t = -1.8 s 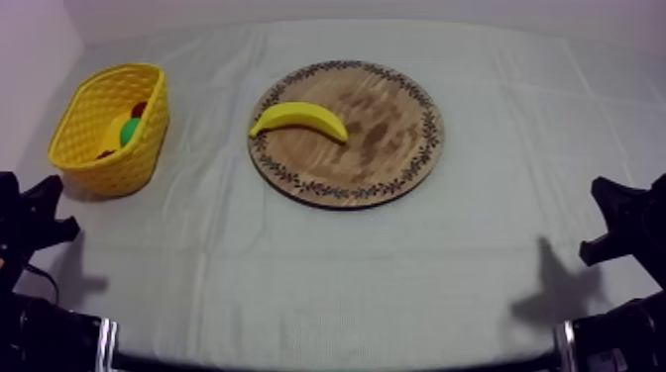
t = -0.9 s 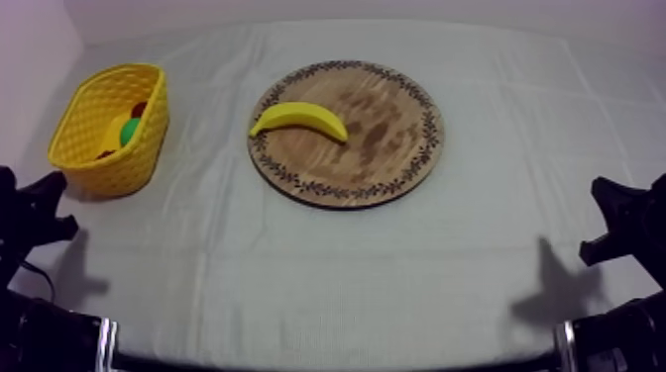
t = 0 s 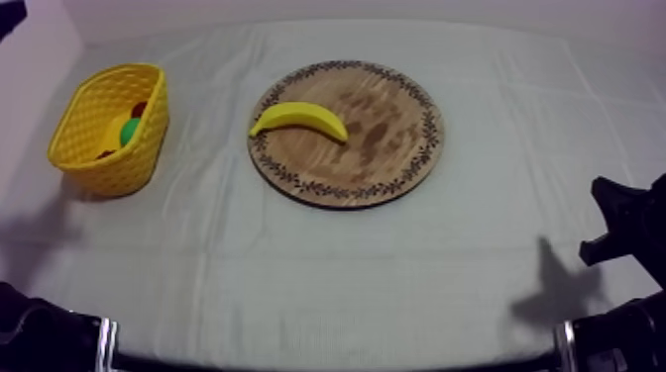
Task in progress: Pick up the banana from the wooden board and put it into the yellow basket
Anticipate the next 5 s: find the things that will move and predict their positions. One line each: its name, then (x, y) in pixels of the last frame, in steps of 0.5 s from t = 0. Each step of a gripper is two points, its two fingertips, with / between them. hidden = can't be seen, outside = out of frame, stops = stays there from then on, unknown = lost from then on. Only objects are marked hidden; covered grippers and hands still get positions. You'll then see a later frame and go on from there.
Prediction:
robot's left gripper: (24, 12)/(24, 12) outside outside outside outside outside outside/(233, 29) outside/(243, 47) (245, 30)/(266, 77) (269, 72)/(284, 116) (281, 86)/(294, 126)

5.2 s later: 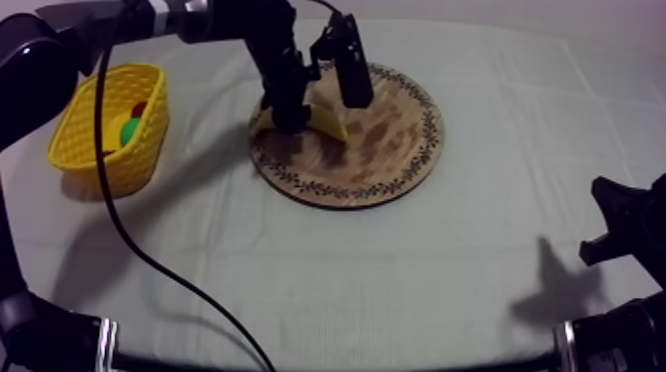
yellow banana: (299, 116) (300, 116) (300, 111) (298, 98) (243, 54) (130, 6) (116, 33) (101, 60) (95, 85) (102, 108) (109, 131)
robot's left gripper: (286, 89)/(298, 127) (294, 99)/(306, 134) (300, 104)/(305, 122) (290, 87)/(297, 104) (231, 48)/(241, 66) outside outside (73, 52)/(92, 51) (81, 93)/(99, 92) (74, 97)/(103, 97) (63, 91)/(105, 90)

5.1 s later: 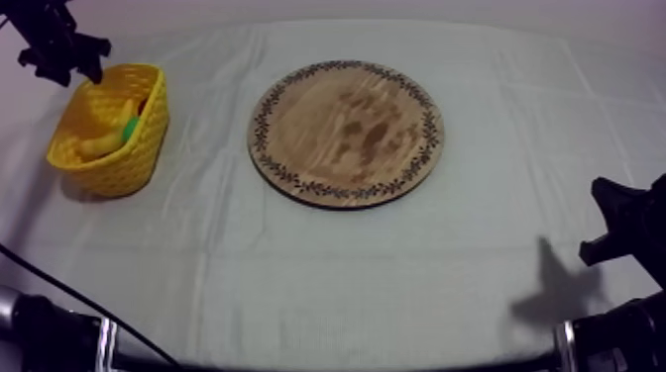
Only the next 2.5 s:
robot's left gripper: (64, 82)/(100, 81) (50, 40)/(54, 39) (14, 68)/(14, 68) (19, 135)/(19, 135) (53, 188)/(53, 188) (54, 184)/(54, 184)

